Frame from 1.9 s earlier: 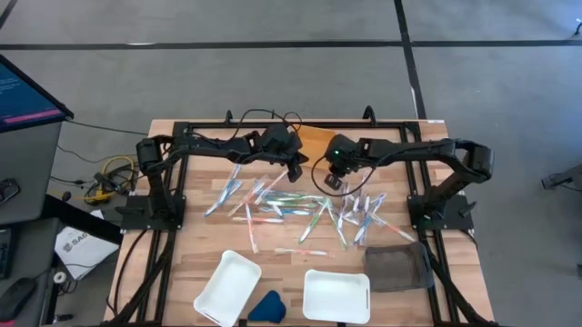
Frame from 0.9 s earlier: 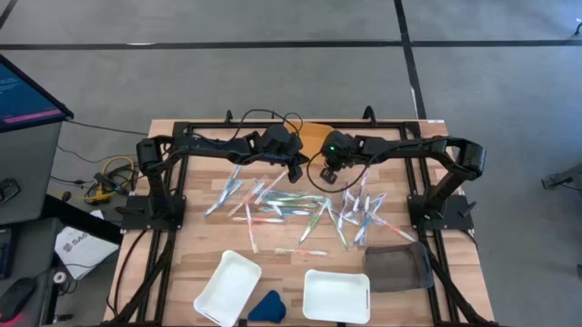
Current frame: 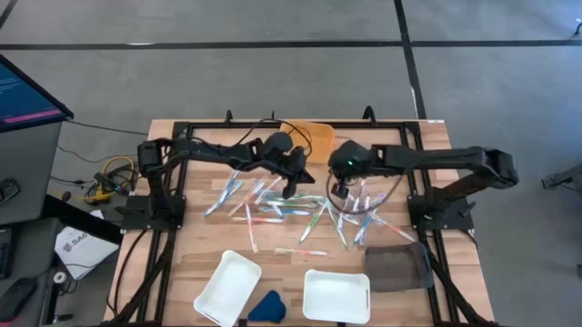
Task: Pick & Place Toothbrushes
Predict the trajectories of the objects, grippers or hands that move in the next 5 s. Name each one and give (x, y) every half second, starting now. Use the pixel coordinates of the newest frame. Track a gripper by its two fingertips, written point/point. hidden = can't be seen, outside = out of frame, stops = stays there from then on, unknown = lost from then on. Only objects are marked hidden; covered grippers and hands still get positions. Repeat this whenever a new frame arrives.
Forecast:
robot's left gripper: (315, 182)/(314, 183) (317, 182)/(317, 182) (301, 192)/(301, 192) (287, 171)/(287, 171) stops
robot's right gripper: (329, 171)/(329, 171) (328, 193)/(328, 193) (328, 178)/(328, 178) (318, 177)/(318, 176) (311, 187)/(311, 187) (311, 192)/(311, 192) (309, 196)/(309, 195) (302, 202)/(303, 198) stops

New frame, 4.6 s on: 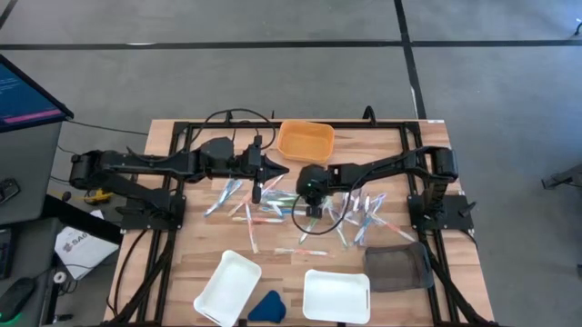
green wrapped toothbrush: (298, 198) (298, 198) (298, 198) (298, 198) (298, 198) (298, 198) (300, 196) (302, 196) (298, 202) (301, 206) (312, 207)
robot's right gripper: (303, 198)/(304, 194) (305, 199)/(305, 195) (304, 199)/(305, 195) (304, 201)/(305, 193) (304, 202)/(305, 192) (305, 201)/(306, 193) (305, 197)/(306, 195) (307, 196)/(307, 196) (307, 199)/(307, 199) (307, 203)/(307, 202) (317, 202)/(317, 201)

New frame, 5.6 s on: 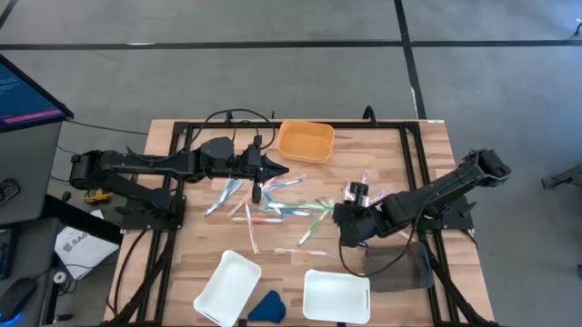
green wrapped toothbrush: (326, 207) (352, 224) (379, 242) (389, 255) (393, 261) (394, 261) (394, 264) stops
robot's right gripper: (337, 210)/(337, 210) (359, 226)/(359, 226) (385, 243)/(385, 243) (403, 260)/(403, 259) (408, 268)/(408, 267) (408, 266)/(408, 266) (408, 271)/(408, 270) (406, 270)/(406, 269) (408, 268)/(409, 267) (409, 262)/(411, 259) (410, 258)/(412, 253)

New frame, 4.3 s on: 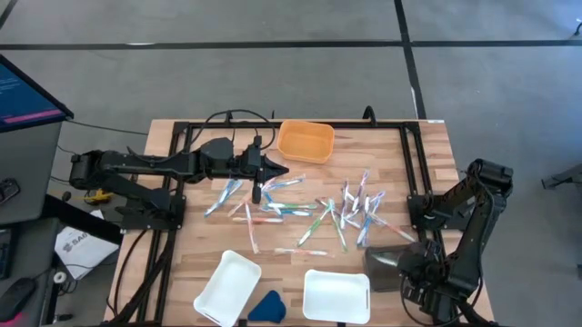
robot's right gripper: (407, 268)/(409, 265) (409, 260)/(411, 256) (405, 254)/(407, 250) (389, 243)/(390, 239) (375, 231)/(377, 226) (370, 216)/(371, 212) (362, 210)/(363, 206) (355, 213)/(356, 208) (351, 211)/(352, 206) (351, 209)/(351, 204) (348, 197)/(349, 193)

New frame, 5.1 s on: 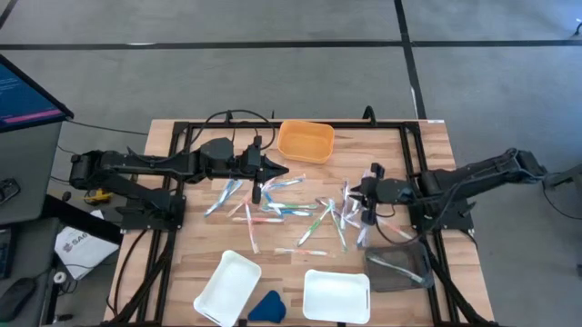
robot's right gripper: (349, 194)/(350, 190) (349, 188)/(350, 184) (349, 188)/(352, 185) (361, 189)/(365, 188) (362, 189)/(365, 188) (361, 187)/(365, 185) (350, 183)/(353, 182) (345, 189)/(348, 186) stops

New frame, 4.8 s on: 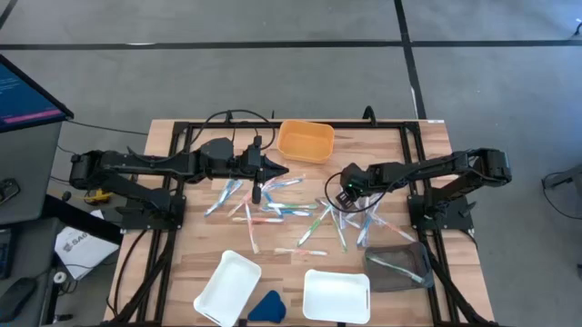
purple wrapped toothbrush: (360, 192) (360, 192) (357, 189) (356, 187) (354, 180) (351, 172) (343, 166) (331, 169) (327, 171) (333, 179) (341, 188)
robot's left gripper: (289, 171)/(289, 171) (289, 171)/(289, 171) (289, 171)/(289, 171) (289, 171)/(289, 171) (289, 171)/(289, 171) (289, 171)/(289, 171) (289, 171)/(289, 171) (289, 171)/(289, 171) (293, 170)/(293, 170) (305, 170)/(305, 171) (294, 207)/(294, 207)
robot's right gripper: (346, 190)/(349, 188) (346, 191)/(350, 187) (347, 191)/(354, 185) (349, 188)/(351, 186) (350, 185)/(350, 185) (351, 174)/(352, 173) (341, 167)/(342, 166) (329, 169)/(330, 168) (325, 171)/(326, 171) (323, 168)/(324, 167) (331, 189)/(331, 187)

